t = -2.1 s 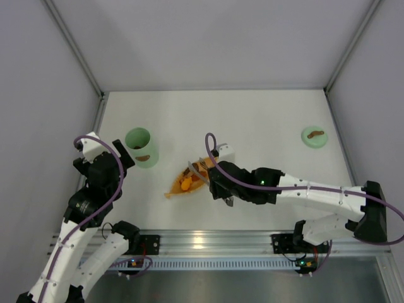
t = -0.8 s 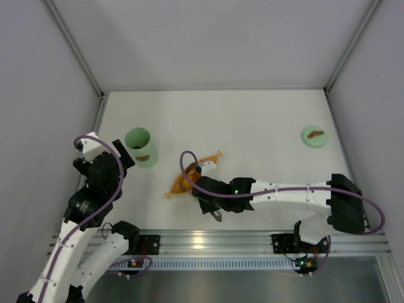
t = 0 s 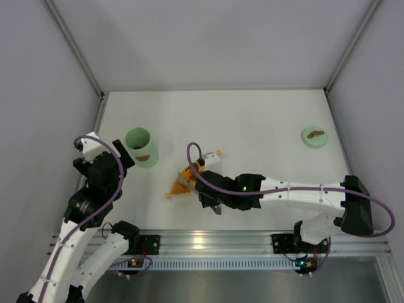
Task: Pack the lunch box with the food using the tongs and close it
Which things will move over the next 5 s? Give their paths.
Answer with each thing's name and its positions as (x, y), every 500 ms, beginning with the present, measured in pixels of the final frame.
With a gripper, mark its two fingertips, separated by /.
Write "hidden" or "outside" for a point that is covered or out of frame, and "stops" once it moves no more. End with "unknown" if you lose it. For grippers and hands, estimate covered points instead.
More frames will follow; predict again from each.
metal tongs: (200, 191) (179, 161) (164, 154) (155, 154) (154, 151) (165, 150) (201, 170) (216, 185) (214, 188) stops
orange food piece: (187, 174) (163, 140) (147, 135) (140, 137) (138, 144) (136, 148) stops
robot's right gripper: (200, 197)/(208, 194) (182, 169)/(190, 166) (160, 157)/(168, 154) (155, 160)/(163, 157) (153, 158)/(163, 153) (162, 156)/(171, 152) (213, 178)/(222, 175) (215, 190)/(223, 187) (214, 194)/(223, 189) (212, 192)/(221, 187) (213, 191)/(222, 185)

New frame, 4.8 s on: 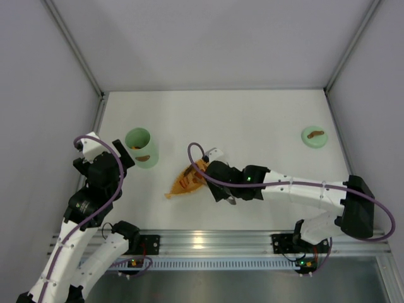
metal tongs: (215, 187) (213, 189) (210, 191) (209, 192) (208, 192) (207, 191) (208, 191) (208, 189) (209, 185) (207, 180) (198, 166)
red sausage piece: (199, 175) (199, 176) (198, 176) (198, 176) hidden hidden hidden hidden (197, 172) (195, 168) (183, 151)
robot's right gripper: (214, 192)/(223, 186) (212, 194)/(221, 189) (210, 196)/(220, 192) (206, 197)/(216, 193) (208, 196)/(217, 192) (207, 195)/(216, 191) (207, 196)/(215, 192) (209, 194)/(215, 191) (210, 190)/(216, 187) (208, 186)/(214, 183) (198, 171)/(205, 168)

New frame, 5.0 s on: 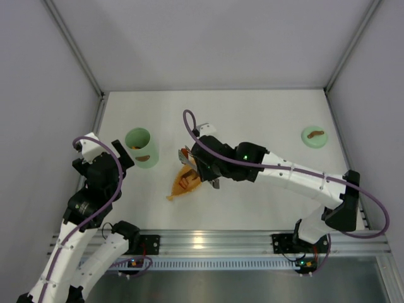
metal tongs: (199, 167) (175, 149) (157, 146) (152, 146) (157, 148) (191, 138) (212, 177) (209, 190) (204, 194) (203, 196) (198, 190)
red sausage piece: (185, 153) (157, 132) (138, 130) (135, 134) (140, 144) stops
striped pork belly piece: (184, 183) (184, 183) (184, 183) (184, 183) (184, 183) (184, 183) (184, 183) (184, 183) (184, 182) (183, 183) (178, 175)
robot's right gripper: (199, 172)/(206, 170) (172, 152)/(178, 149) (153, 152)/(160, 149) (150, 152)/(158, 148) (155, 155)/(163, 151) (191, 145)/(200, 142) (214, 187)/(221, 183) (206, 196)/(215, 192) (202, 200)/(211, 195) stops

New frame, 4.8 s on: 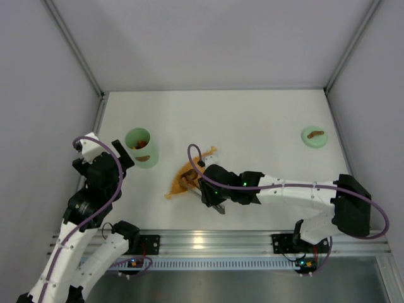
metal tongs: (203, 196) (189, 177) (175, 157) (162, 145) (169, 148) (184, 151) (199, 166) (214, 185) (211, 186) stops
striped pork belly piece: (183, 182) (169, 161) (154, 140) (142, 128) (140, 136) (140, 144) stops
robot's right gripper: (203, 199)/(208, 196) (203, 192)/(209, 190) (189, 170)/(195, 168) (161, 149)/(167, 146) (157, 155)/(165, 151) (173, 156)/(182, 151) (215, 182)/(224, 178) (214, 190)/(221, 186) (211, 192)/(218, 188) (207, 187)/(214, 183) (208, 187)/(215, 182)

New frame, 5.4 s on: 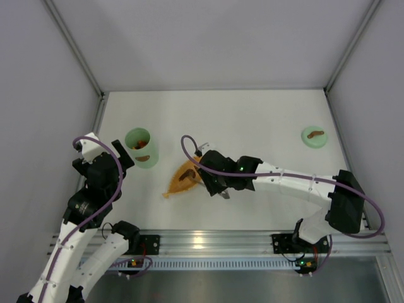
metal tongs: (210, 184) (208, 184) (209, 183) (209, 178) (210, 176) (209, 177) (208, 180) (208, 183) (207, 183) (206, 180) (194, 163)
dark brown shrimp: (187, 174) (187, 173) (187, 172) (188, 173) (189, 173) (189, 173) (189, 173) (189, 172) (190, 172) (190, 168) (175, 148)
robot's right gripper: (208, 188)/(216, 184) (207, 188)/(214, 183) (209, 186)/(214, 183) (210, 183)/(214, 180) (211, 177)/(215, 174) (208, 179)/(214, 176) (206, 184)/(212, 180) (207, 187)/(214, 183) (207, 189)/(212, 185) (209, 187)/(213, 184) (200, 169)/(204, 166)

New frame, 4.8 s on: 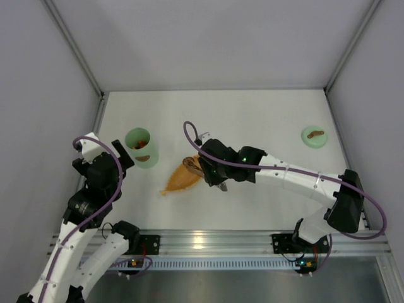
metal tongs: (205, 175) (180, 148) (165, 148) (157, 147) (156, 147) (157, 146) (188, 139) (263, 152) (264, 157) (256, 164) (253, 162)
dark brown shrimp: (189, 163) (158, 131) (143, 133) (135, 133) (138, 145) stops
robot's right gripper: (207, 179)/(211, 177) (183, 152)/(188, 150) (164, 156)/(168, 154) (158, 153)/(162, 150) (156, 153)/(163, 149) (157, 152)/(164, 148) (186, 144)/(195, 141) (257, 157)/(270, 157) (260, 163)/(273, 166) (251, 171)/(264, 173) (248, 166)/(265, 168)

